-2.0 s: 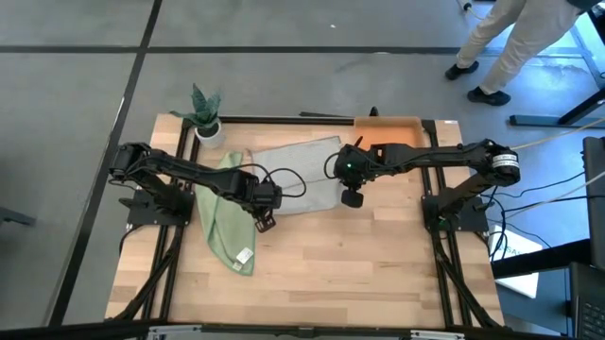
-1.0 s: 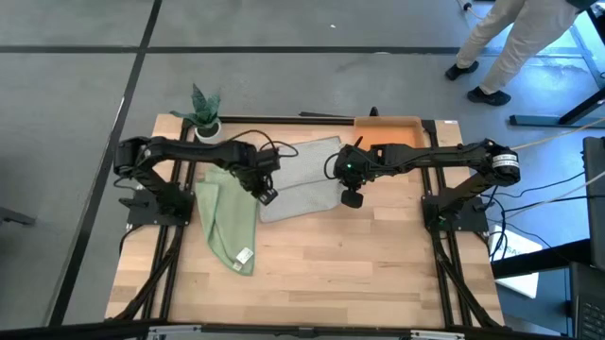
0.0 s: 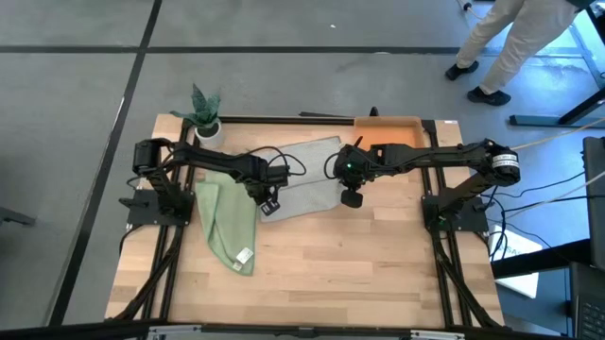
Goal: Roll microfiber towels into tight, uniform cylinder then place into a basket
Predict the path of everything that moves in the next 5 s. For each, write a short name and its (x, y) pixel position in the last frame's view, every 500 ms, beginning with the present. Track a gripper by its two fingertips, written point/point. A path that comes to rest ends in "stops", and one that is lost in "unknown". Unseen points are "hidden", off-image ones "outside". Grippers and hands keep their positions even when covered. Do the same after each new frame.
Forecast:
robot's left gripper: (261, 196)/(263, 199) (260, 198)/(260, 198) (258, 196)/(258, 196) (261, 195)/(262, 197) (259, 196)/(261, 198) (260, 200)/(260, 200) (257, 200)/(257, 200) (254, 190)/(254, 190) (252, 176)/(252, 176) (254, 162)/(254, 162) (252, 155)/(252, 155)
robot's right gripper: (340, 182)/(340, 182) (340, 182)/(340, 182) (340, 181)/(340, 180) (339, 180)/(339, 179) (339, 180)/(339, 179) (339, 180)/(339, 179) (339, 178)/(339, 177) (342, 166)/(342, 165) (343, 158)/(343, 157) (342, 149)/(342, 149) (343, 142)/(343, 141)

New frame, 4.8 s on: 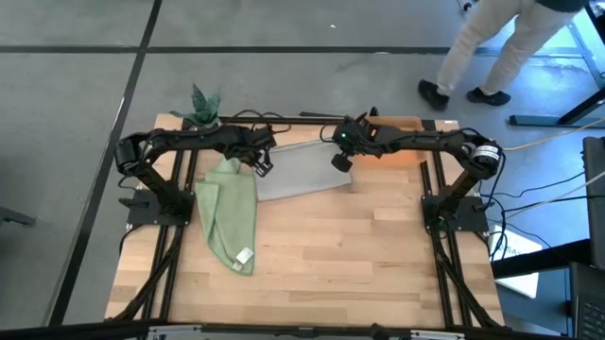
gray microfiber towel: (302, 169) (302, 168) (302, 168) (302, 168) (302, 168) (302, 168) (302, 168) (301, 172) (298, 179) stops
robot's left gripper: (253, 157)/(253, 157) (252, 154)/(252, 154) (254, 153)/(254, 153) (252, 149)/(255, 152) (259, 161)/(262, 163) (265, 167)/(268, 170) (265, 179)/(268, 182) (267, 193)/(270, 196) (273, 209)/(275, 212) (273, 192)/(276, 195) (256, 181)/(259, 184)
robot's right gripper: (343, 143)/(343, 143) (342, 141)/(343, 141) (341, 142)/(342, 140) (337, 144)/(342, 138) (331, 180)/(334, 174) (336, 184)/(338, 178) (337, 180)/(340, 175) (339, 175)/(342, 170) (336, 170)/(340, 165) (325, 173)/(328, 167) (317, 193)/(319, 186)

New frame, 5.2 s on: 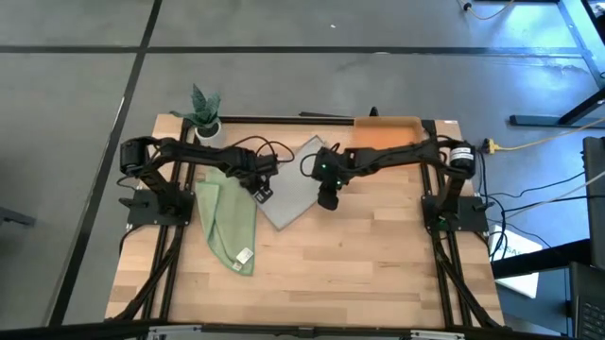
robot's left gripper: (253, 184)/(256, 187) (259, 199)/(261, 202) (266, 210)/(268, 214) (261, 198)/(264, 202) (257, 189)/(260, 192) (260, 200)/(263, 203) (269, 212)/(272, 216) (263, 201)/(266, 204) (242, 204)/(245, 207) (222, 201)/(225, 204) (241, 194)/(244, 197)
robot's right gripper: (318, 195)/(320, 189) (320, 189)/(322, 183) (320, 177)/(323, 172) (321, 177)/(323, 171) (312, 203)/(313, 197) (318, 201)/(320, 195) (321, 189)/(323, 183) (321, 185)/(322, 178) (322, 193)/(322, 186) (326, 195)/(325, 188) (327, 212)/(323, 206)

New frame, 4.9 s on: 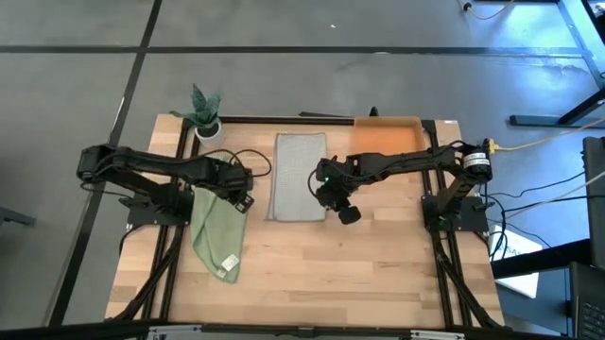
robot's left gripper: (237, 194)/(240, 197) (245, 198)/(248, 202) (246, 198)/(248, 202) (246, 198)/(248, 202) (246, 198)/(249, 201) (264, 203)/(264, 208) (264, 198)/(265, 203) (264, 202)/(264, 204) (267, 208)/(266, 213) (276, 216)/(275, 221) (274, 218)/(272, 222)

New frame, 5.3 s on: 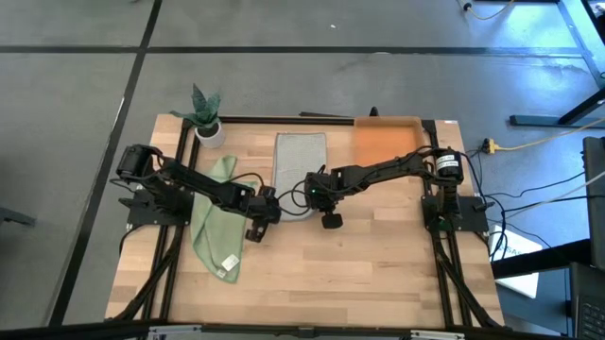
robot's left gripper: (272, 217)/(271, 220) (273, 223)/(273, 223) (278, 209)/(278, 209) (279, 199)/(279, 199) (283, 194)/(283, 194) (288, 192)/(288, 192) stops
robot's right gripper: (317, 209)/(317, 208) (322, 216)/(322, 216) (325, 213)/(325, 213) (326, 201)/(326, 200) (332, 194)/(333, 193) (335, 188)/(335, 188) (333, 189)/(335, 186) (331, 187)/(337, 181) (315, 198)/(319, 191) (317, 197)/(321, 190) (321, 195)/(325, 188)

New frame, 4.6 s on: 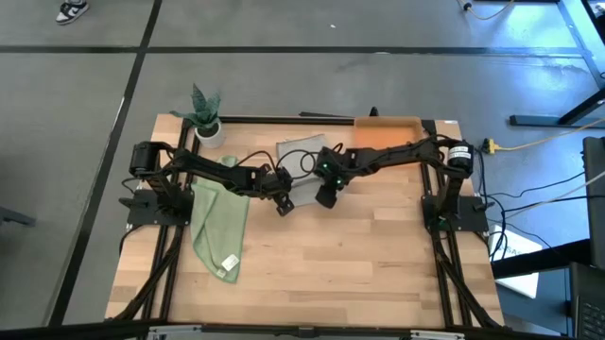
robot's left gripper: (287, 190)/(287, 190) (288, 190)/(288, 190) (286, 187)/(289, 190) (293, 193)/(294, 197) (293, 200)/(294, 204) (293, 199)/(294, 203) (294, 199)/(294, 203) (293, 204)/(294, 209) (293, 204)/(294, 208) (293, 207)/(293, 212) (291, 211)/(291, 213)
robot's right gripper: (319, 197)/(323, 190) (321, 194)/(325, 187) (321, 194)/(325, 187) (320, 198)/(323, 192) (318, 201)/(320, 193) (330, 203)/(328, 194) (333, 205)/(331, 196) (332, 203)/(331, 198) stops

